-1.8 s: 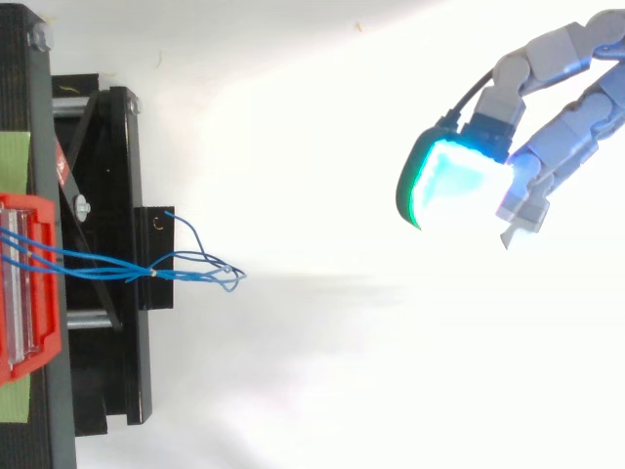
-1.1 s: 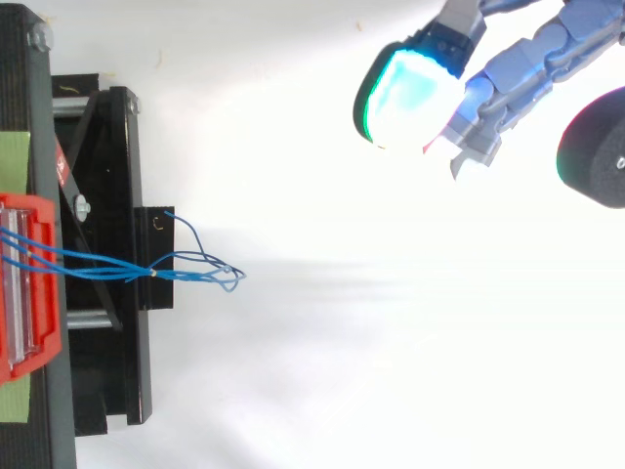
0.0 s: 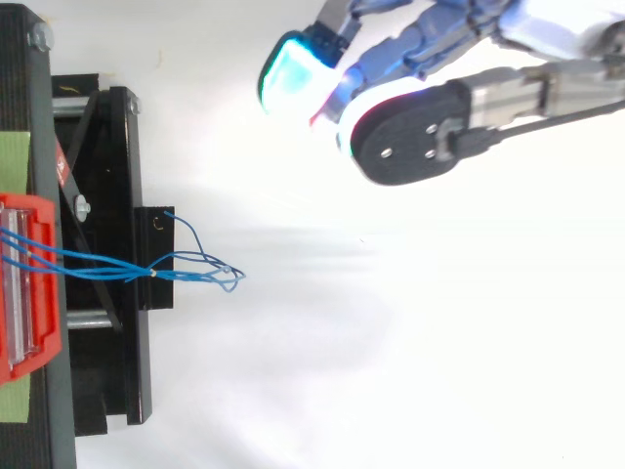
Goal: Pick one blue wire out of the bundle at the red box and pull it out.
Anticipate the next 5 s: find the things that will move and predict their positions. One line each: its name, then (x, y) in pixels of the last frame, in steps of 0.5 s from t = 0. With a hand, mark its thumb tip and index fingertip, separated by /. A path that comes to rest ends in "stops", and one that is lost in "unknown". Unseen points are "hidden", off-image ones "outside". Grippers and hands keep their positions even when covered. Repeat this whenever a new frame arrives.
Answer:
blue wire bundle: (129, 266) (129, 266) (129, 266) (129, 266) (129, 266) (129, 266) (129, 266) (129, 266) (130, 267) (139, 271) (144, 274)
robot hand with glowing fingertips: (342, 145)/(279, 117) (276, 196)/(226, 160) (210, 248)/(172, 203) (144, 299)/(118, 246) (138, 308)/(115, 257) (144, 323)/(120, 273) (154, 331)/(127, 286) (160, 327)/(129, 288) (170, 342)/(134, 294) (172, 345)/(143, 306) (168, 340)/(144, 313)

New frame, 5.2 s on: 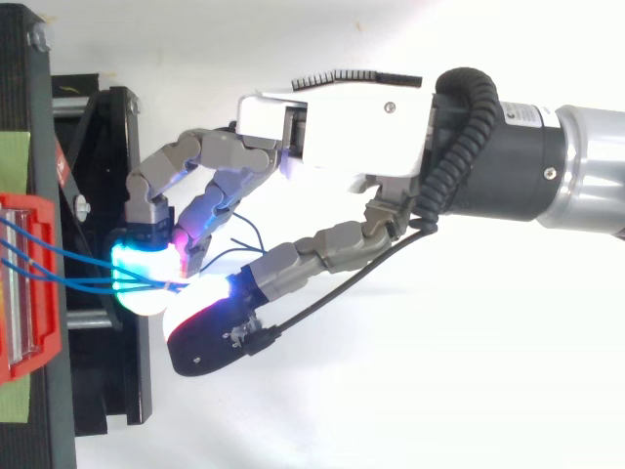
blue wire bundle: (145, 275) (151, 273) (155, 272) (158, 271) (164, 267) (177, 254) (187, 243) (187, 236) (195, 239) (199, 241) (203, 243)
robot hand with glowing fingertips: (167, 341)/(143, 314) (157, 328)/(145, 315) (165, 330)/(151, 314) (173, 332)/(157, 314) (181, 331)/(164, 311) (191, 317)/(175, 298) (202, 308)/(182, 287) (211, 314)/(178, 285) (209, 311)/(186, 287) (212, 315)/(195, 291) (215, 319)/(203, 295)

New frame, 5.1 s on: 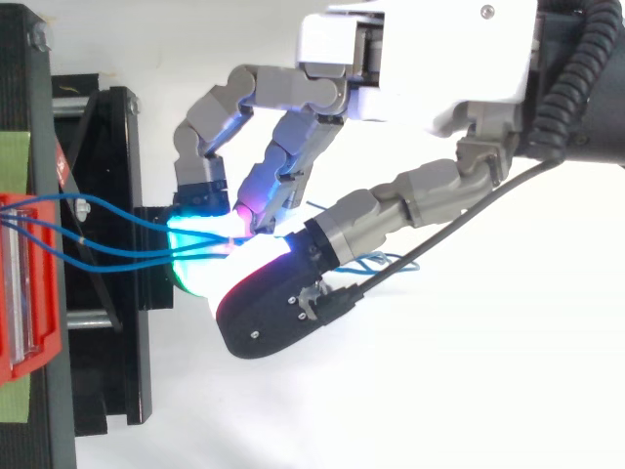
blue wire bundle: (204, 243) (205, 241) (211, 241) (204, 239) (208, 239) (204, 237) (213, 236) stops
robot hand with glowing fingertips: (216, 320)/(205, 296) (217, 320)/(211, 297) (211, 313)/(217, 296) (239, 343)/(215, 295) (214, 314)/(216, 293) (242, 339)/(217, 292) (200, 289)/(218, 290) (206, 300)/(230, 284) (210, 302)/(226, 286) (200, 288)/(226, 287) (200, 292)/(229, 288)

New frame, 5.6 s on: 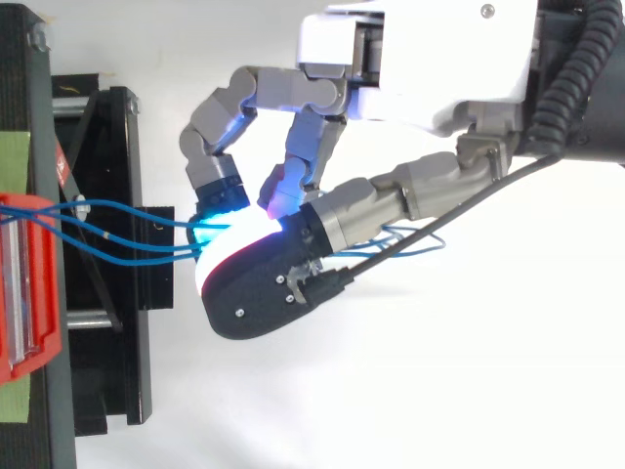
blue wire bundle: (218, 235) (215, 234) (218, 230) (219, 228) (217, 220) (215, 202) (212, 183) (213, 181) (215, 184) (218, 190) (220, 197)
robot hand with glowing fingertips: (200, 296)/(232, 289) (205, 306)/(228, 288) (201, 296)/(226, 282) (207, 300)/(226, 279) (209, 293)/(223, 273) (220, 290)/(220, 256) (231, 287)/(217, 239) (213, 259)/(220, 234) (196, 239)/(221, 236) (192, 239)/(218, 243) (187, 239)/(215, 249)

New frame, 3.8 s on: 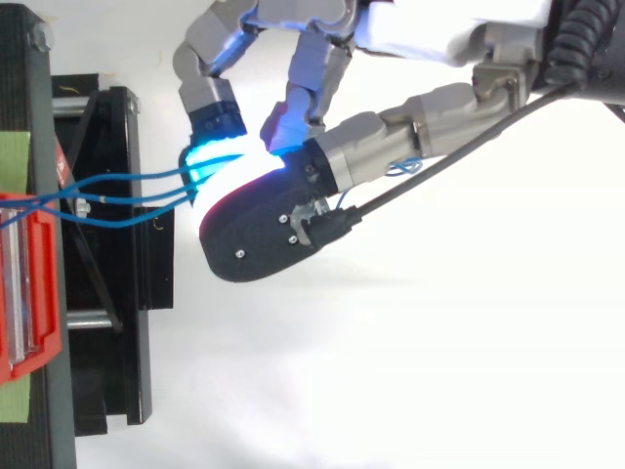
blue wire bundle: (214, 182) (216, 188) (219, 194) (222, 200) (217, 192) (213, 190) (218, 195) (218, 193) (218, 191) stops
robot hand with glowing fingertips: (198, 238)/(223, 234) (194, 239)/(219, 240) (189, 239)/(216, 247) (185, 239)/(213, 253) (195, 250)/(218, 248) (209, 266)/(221, 245) (197, 248)/(208, 246) (196, 248)/(216, 246) (220, 287)/(207, 245) (216, 276)/(212, 243) (212, 264)/(218, 241)

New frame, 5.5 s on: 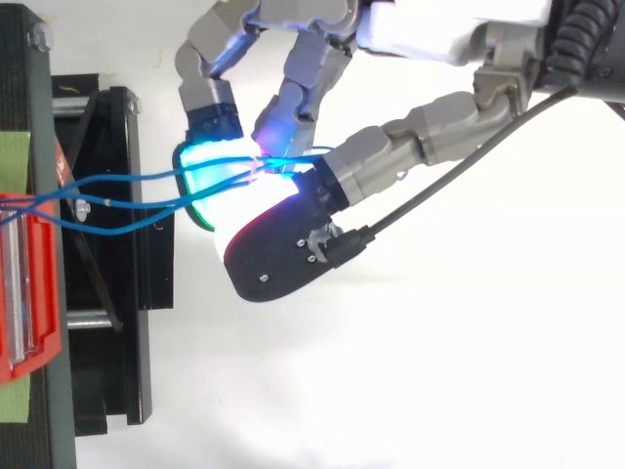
robot hand with glowing fingertips: (222, 262)/(213, 232) (199, 210)/(216, 217) (201, 210)/(220, 215) (220, 237)/(218, 217) (234, 254)/(215, 218) (217, 228)/(229, 222) (237, 250)/(227, 223) (238, 249)/(228, 225) (212, 215)/(231, 226) (210, 212)/(223, 225) (209, 209)/(217, 225)

